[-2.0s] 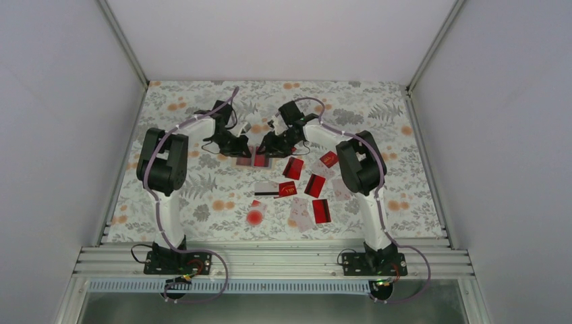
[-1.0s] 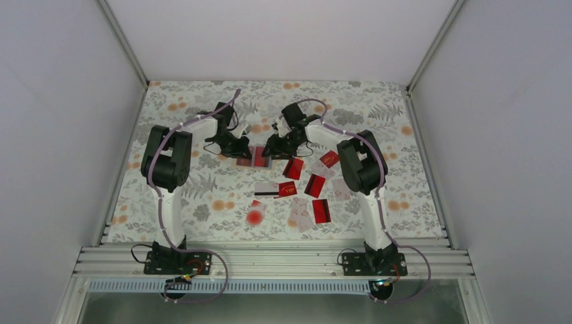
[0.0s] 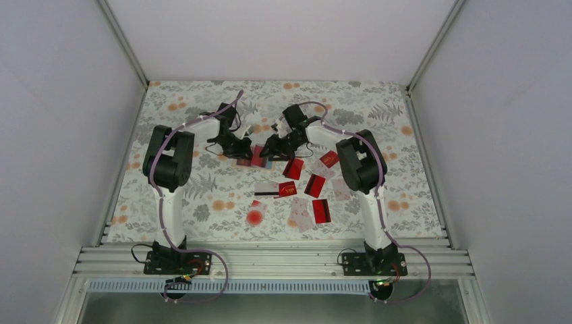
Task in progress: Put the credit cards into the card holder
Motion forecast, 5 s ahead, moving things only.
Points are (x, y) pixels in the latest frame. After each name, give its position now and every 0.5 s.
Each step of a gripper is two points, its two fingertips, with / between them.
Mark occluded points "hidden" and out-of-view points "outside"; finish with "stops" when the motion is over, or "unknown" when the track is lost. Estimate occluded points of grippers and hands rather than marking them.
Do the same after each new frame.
robot's left gripper: (253, 159)/(253, 159) (254, 159)/(254, 159) (254, 159)/(254, 159) (254, 159)/(255, 159) (255, 159)/(256, 159) (256, 160)/(256, 160) (255, 160)/(256, 160) (252, 159)/(254, 159) (235, 150)/(240, 150) (230, 161)/(234, 161) (234, 161)/(236, 161)

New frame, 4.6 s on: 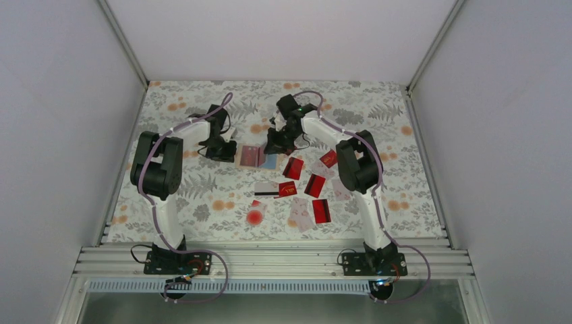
robot's left gripper: (230, 161)/(233, 161) (235, 161)/(237, 161) (236, 164)/(239, 164) (227, 152)/(239, 152) (231, 141)/(252, 147) (254, 159)/(270, 170) (252, 161)/(269, 174) stops
robot's right gripper: (265, 153)/(267, 153) (254, 152)/(259, 154) (247, 159)/(253, 160) (246, 147)/(253, 149) (284, 154)/(308, 154) (308, 204)/(337, 204) (289, 230)/(314, 220) (291, 229)/(313, 218) (297, 227)/(313, 220) (299, 227)/(313, 220) (295, 224)/(309, 218)

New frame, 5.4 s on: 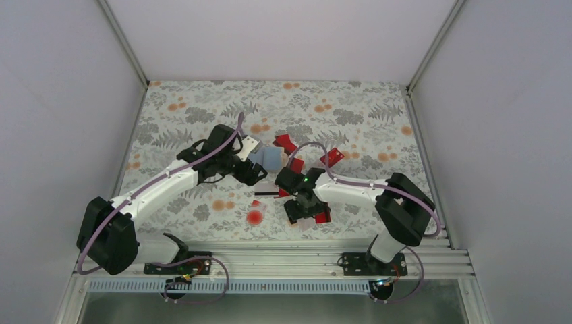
pale patterned card: (303, 219) (303, 219) (303, 219) (287, 220) (286, 220) (286, 220) (286, 220) (286, 220) (286, 220) (288, 220) (291, 219)
robot's left gripper: (251, 163)/(266, 174) (250, 163)/(266, 174) (250, 163)/(266, 174) (254, 180)/(267, 188) (257, 205)/(271, 206) (253, 203)/(277, 211) (269, 221)/(276, 223) (275, 224)/(275, 224) stops
robot's right gripper: (292, 218)/(310, 212) (295, 218)/(310, 212) (295, 218)/(308, 212) (281, 218)/(296, 216) (289, 217)/(303, 218) (288, 213)/(304, 214) (289, 218)/(303, 219) (288, 220)/(300, 221) (283, 218)/(294, 220) (281, 217)/(291, 221) (277, 208)/(286, 211)

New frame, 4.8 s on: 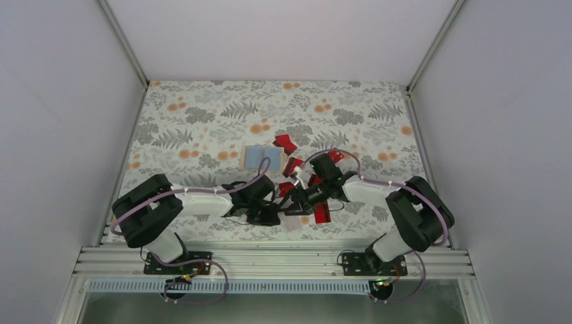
white card with black stripe: hidden (266, 189) (266, 189) (266, 189) (266, 190) (266, 195) (267, 204) stops
robot's left gripper: (278, 223)/(278, 223) (265, 217)/(266, 217) (269, 202)/(269, 202) (273, 175)/(274, 175) (276, 176)/(277, 176) (276, 187)/(276, 187) (278, 199)/(278, 199) (262, 186)/(263, 186) (247, 186)/(248, 186) stops
robot's right gripper: (277, 210)/(285, 214) (289, 210)/(303, 210) (291, 199)/(306, 202) (290, 187)/(305, 191) (291, 188)/(305, 194) (285, 187)/(298, 194) (279, 182)/(292, 189) (276, 185)/(294, 185) (273, 193)/(292, 187) (277, 196)/(293, 190) (279, 195)/(292, 190)

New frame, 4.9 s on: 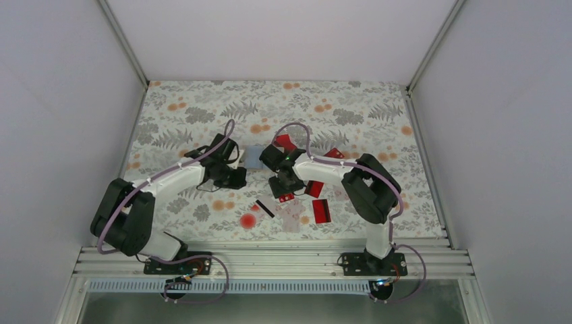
robot's left gripper: (244, 183)/(245, 184) (244, 180)/(245, 180) (244, 176)/(245, 176) (245, 169)/(246, 169) (243, 168)/(243, 168) (237, 165)/(238, 165) (236, 165)/(237, 165) (236, 165)/(236, 165) (237, 163)/(237, 163) (239, 158)/(240, 158) (240, 157)/(241, 157)
robot's right gripper: (279, 196)/(292, 191) (279, 195)/(291, 190) (286, 179)/(311, 175) (313, 162)/(338, 169) (316, 150)/(338, 161) (323, 154)/(341, 166) (325, 156)/(339, 166) (326, 157)/(338, 166) (327, 157)/(338, 165) (327, 156)/(340, 164) (322, 156)/(339, 167)

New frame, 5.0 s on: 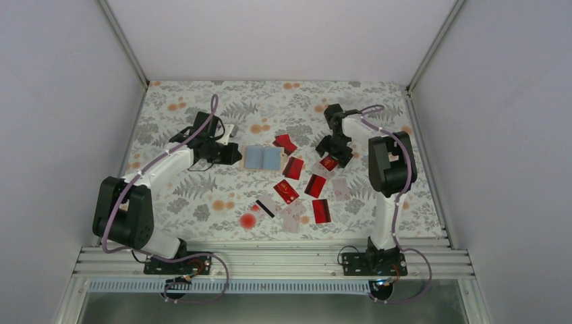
red card with gold lettering: (331, 161) (331, 162) (331, 162) (328, 159) (323, 154) (310, 150) (297, 149) (290, 147) (287, 144) (285, 141) (267, 140)
robot's left gripper: (240, 157)/(241, 157) (239, 158)/(240, 158) (239, 158)/(239, 158) (240, 157)/(240, 157) (243, 150)/(243, 150) (252, 140)/(257, 139) (264, 135)/(270, 132) (275, 136)/(281, 133) (281, 138)/(285, 137) (285, 136)/(285, 136) (268, 133)/(268, 133)
robot's right gripper: (322, 156)/(339, 167) (325, 159)/(337, 167) (325, 158)/(337, 166) (322, 158)/(334, 165) (317, 151)/(330, 156) (302, 149)/(315, 154) (291, 149)/(304, 151) (281, 152)/(293, 152) (278, 147)/(290, 147) (277, 144)/(292, 145) (277, 146)/(300, 146)

